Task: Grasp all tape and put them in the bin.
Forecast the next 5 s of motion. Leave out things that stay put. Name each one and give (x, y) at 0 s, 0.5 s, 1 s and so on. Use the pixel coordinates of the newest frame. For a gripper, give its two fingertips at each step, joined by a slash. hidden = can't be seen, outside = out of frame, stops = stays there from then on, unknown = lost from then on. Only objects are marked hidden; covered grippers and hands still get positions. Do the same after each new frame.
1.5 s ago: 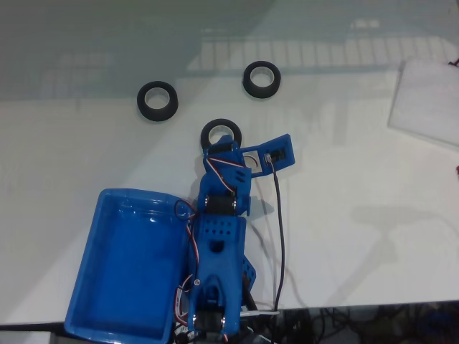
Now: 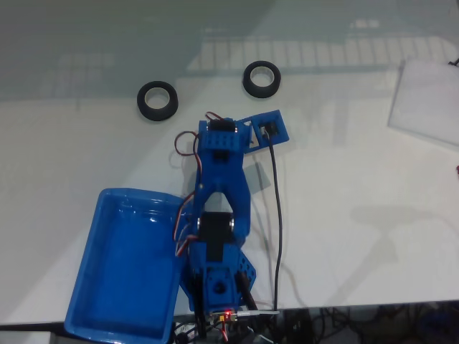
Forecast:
black tape roll: hidden hidden hidden (189, 124) (85, 190) (121, 241) (127, 252) stops
gripper: (224, 153)/(219, 130) (223, 158)/(217, 138) (223, 160)/(222, 155) (199, 138)/(197, 134) (109, 185)/(104, 184) (139, 229)/(134, 231) (146, 228)/(117, 239) (125, 198)/(91, 197) (149, 119)/(130, 96) (168, 112)/(156, 88) (172, 116)/(162, 96)

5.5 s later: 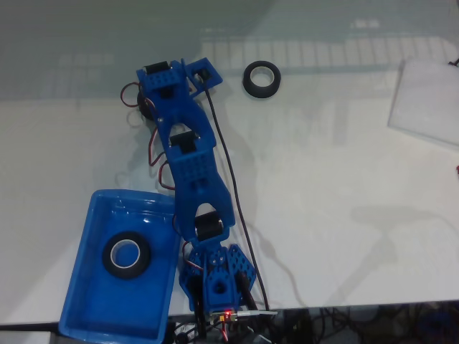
black tape roll: (157, 101) (153, 100) (140, 118) (129, 174) (119, 230) (120, 238) stops
gripper: (169, 117)/(163, 106) (168, 115)/(166, 112) (138, 111)/(134, 108) (117, 197)/(112, 198) (127, 213)/(115, 217) (126, 210)/(98, 220) (134, 112)/(116, 90) (235, 73)/(240, 38) (257, 87)/(266, 56) (259, 98)/(269, 71) (257, 104)/(266, 82)

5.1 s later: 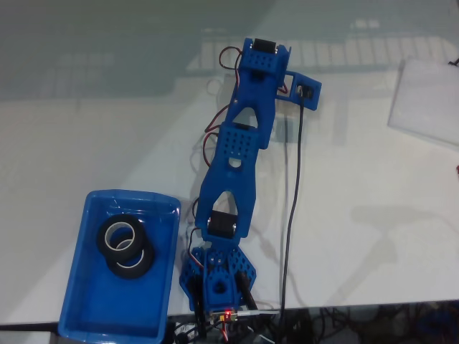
black tape roll: hidden hidden hidden (167, 87) (95, 174) (98, 233) (105, 237) (111, 241) stops
gripper: (257, 104)/(265, 82) (257, 101)/(259, 98) (254, 98)/(255, 95) (165, 79)/(163, 75) (113, 171)/(108, 170) (117, 223)/(112, 225) (119, 224)/(114, 226) (115, 223)/(90, 233) (95, 185)/(68, 187) (171, 67)/(163, 50) (217, 109)/(214, 95)

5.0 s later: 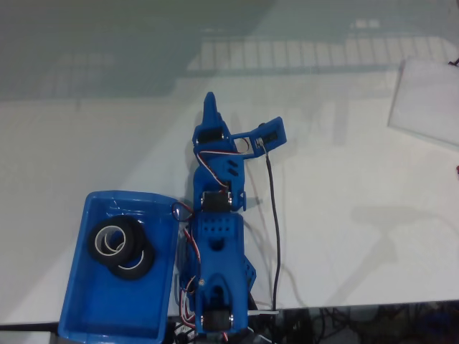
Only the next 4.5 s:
gripper: (217, 109)/(214, 95) (223, 129)/(223, 128) (223, 139)/(223, 139) stops

